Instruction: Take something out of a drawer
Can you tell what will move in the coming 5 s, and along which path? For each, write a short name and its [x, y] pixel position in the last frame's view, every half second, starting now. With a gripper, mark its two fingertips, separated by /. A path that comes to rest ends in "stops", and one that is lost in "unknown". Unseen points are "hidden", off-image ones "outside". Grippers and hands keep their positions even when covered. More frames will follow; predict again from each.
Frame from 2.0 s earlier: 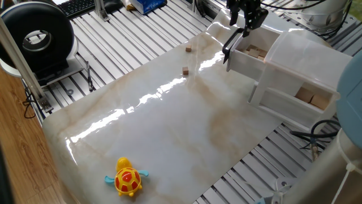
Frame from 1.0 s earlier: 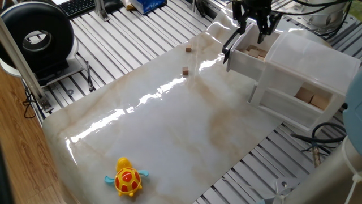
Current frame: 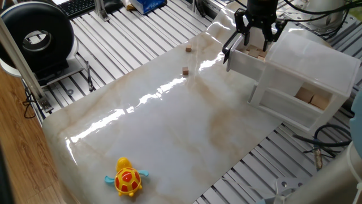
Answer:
wooden block: [254, 54] [254, 54] [254, 54] [254, 54] [254, 54] [254, 54] [255, 53] [255, 52] [255, 50] [248, 44] [232, 39]
gripper: [263, 50]/[246, 44] [262, 50]/[246, 44] [263, 53]/[246, 47] [263, 56]/[246, 49] [263, 58]/[246, 51] [261, 58]/[245, 52] [260, 57]/[246, 52] [253, 55]/[253, 54] [258, 45]/[258, 45] [249, 40]/[249, 39] [235, 37]/[235, 36]

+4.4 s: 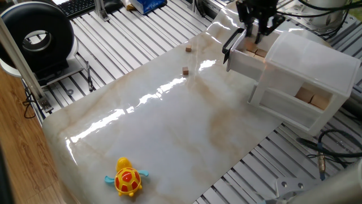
wooden block: [251, 45] [235, 40] [219, 41] [211, 45] [204, 50] [199, 54] [196, 58] [192, 62] [191, 64] [191, 67] [189, 71]
gripper: [252, 41]/[251, 40] [239, 37]/[239, 36] [218, 40]/[218, 40] [216, 43]/[216, 42] [204, 49]/[204, 48] [198, 53]/[198, 53] [197, 58]/[197, 58] [193, 61]/[193, 61] [193, 63]/[194, 63] [192, 67]/[192, 67] [191, 69]/[191, 69]

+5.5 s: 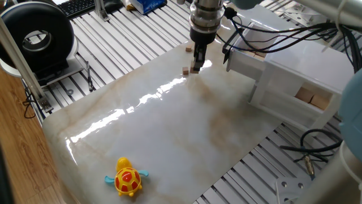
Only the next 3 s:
wooden block: [195, 67] [188, 73] [188, 75] [187, 77] [187, 78] [184, 80] [181, 83]
gripper: [196, 66]/[196, 66] [191, 71]/[191, 71] [190, 74]/[190, 74] [189, 82]/[190, 71] [189, 83]/[190, 70] [188, 85]/[190, 67] [187, 84]/[187, 65]

